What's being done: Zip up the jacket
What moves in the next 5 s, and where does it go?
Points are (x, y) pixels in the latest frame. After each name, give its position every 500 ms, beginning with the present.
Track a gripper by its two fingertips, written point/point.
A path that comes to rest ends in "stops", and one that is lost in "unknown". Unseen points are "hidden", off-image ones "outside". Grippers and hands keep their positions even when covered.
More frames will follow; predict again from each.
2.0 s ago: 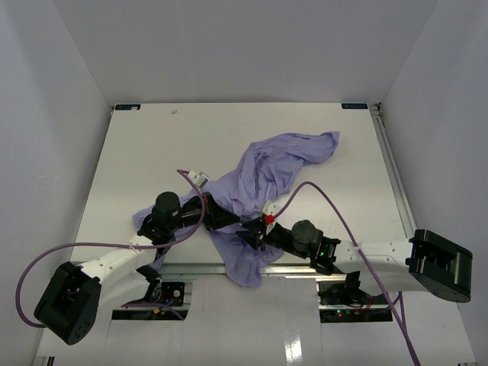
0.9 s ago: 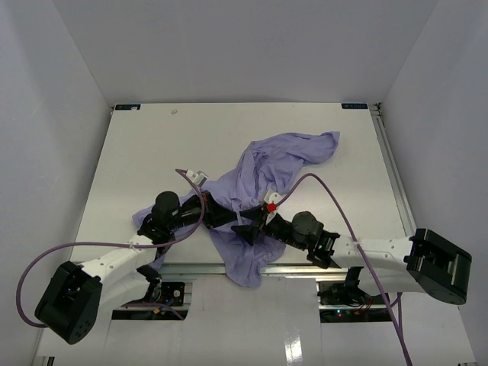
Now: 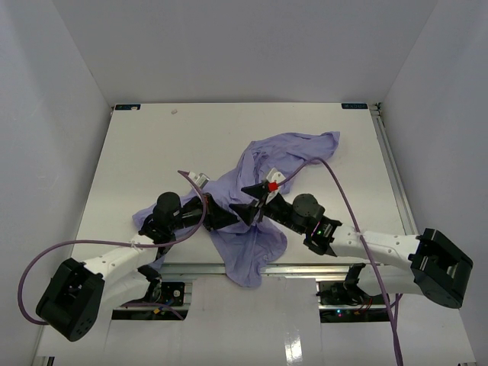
robot's left gripper: (239, 218)/(239, 218) (239, 219)/(239, 219) (238, 220)/(238, 220) (238, 220)/(238, 220) (238, 219)/(238, 219) (238, 219)/(238, 219) (237, 217)/(237, 217) (236, 212)/(236, 212) stops
robot's right gripper: (230, 204)/(241, 189) (248, 218)/(254, 192) (251, 235)/(249, 211) (245, 234)/(243, 211) (239, 229)/(237, 208) (236, 221)/(235, 212) (235, 219)/(235, 215) (235, 212)/(236, 209) (241, 202)/(241, 202) (240, 201)/(240, 201) (237, 196)/(237, 196)

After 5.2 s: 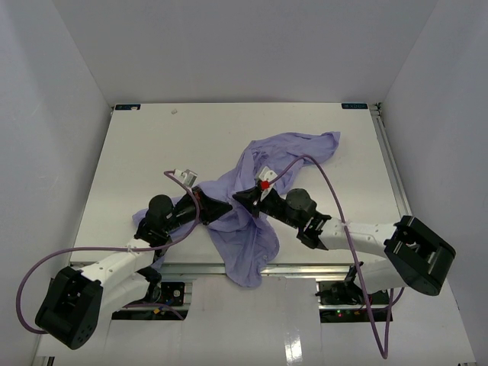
robot's left gripper: (232, 207)/(232, 207) (235, 223)/(235, 223) (235, 228)/(235, 228) (235, 228)/(235, 228) (235, 228)/(235, 228) (235, 227)/(235, 227) (234, 222)/(235, 224) stops
robot's right gripper: (235, 192)/(235, 192) (252, 167)/(252, 167) (246, 190)/(248, 182) (245, 217)/(243, 208) (242, 226)/(240, 217) (238, 225)/(238, 222) (239, 219)/(239, 219) (236, 214)/(236, 214) (238, 211)/(238, 210) (238, 204)/(238, 204) (239, 200)/(239, 200)

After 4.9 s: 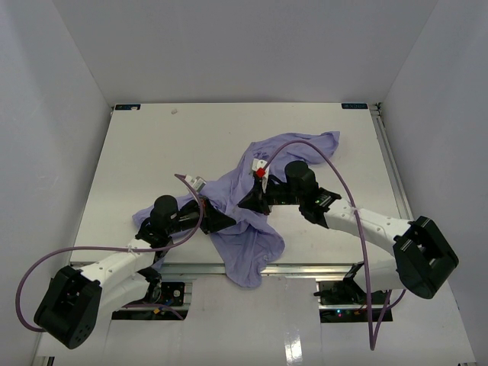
robot's right gripper: (238, 204)/(238, 204) (238, 195)/(238, 195) (242, 190)/(248, 181) (238, 201)/(243, 192) (229, 207)/(233, 199) (229, 214)/(230, 207) (230, 214)/(235, 207) (227, 213)/(228, 211) (226, 213)/(228, 210) (226, 211)/(227, 209) (227, 208)/(228, 207)

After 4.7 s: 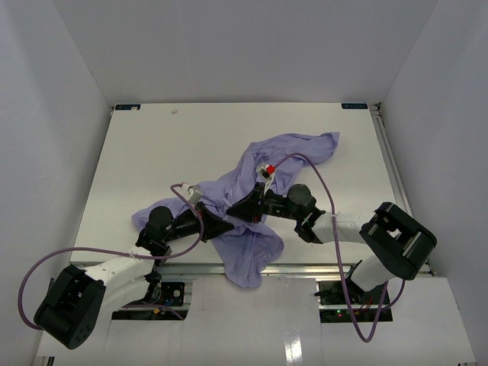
lavender jacket: (245, 201) (245, 201) (245, 201) (245, 201) (245, 201) (244, 201) (243, 201) (241, 201) (238, 198) (228, 192) (220, 189)
robot's left gripper: (234, 226)/(234, 226) (234, 225)/(234, 225) (234, 225)/(234, 225) (234, 226)/(234, 226) (234, 227)/(234, 227) (234, 226)/(234, 226) (233, 228)/(233, 228) (228, 223)/(228, 223) (210, 206)/(210, 206) (189, 182)/(189, 182) (178, 162)/(191, 157)
robot's right gripper: (227, 209)/(227, 208) (227, 207)/(228, 205) (227, 205)/(227, 204) (229, 204)/(229, 204) (233, 205)/(233, 205) (235, 194)/(235, 194) (241, 176)/(241, 176) (261, 146)/(261, 146) (303, 122)/(303, 122) (337, 120)/(337, 120) (340, 123)/(340, 123)

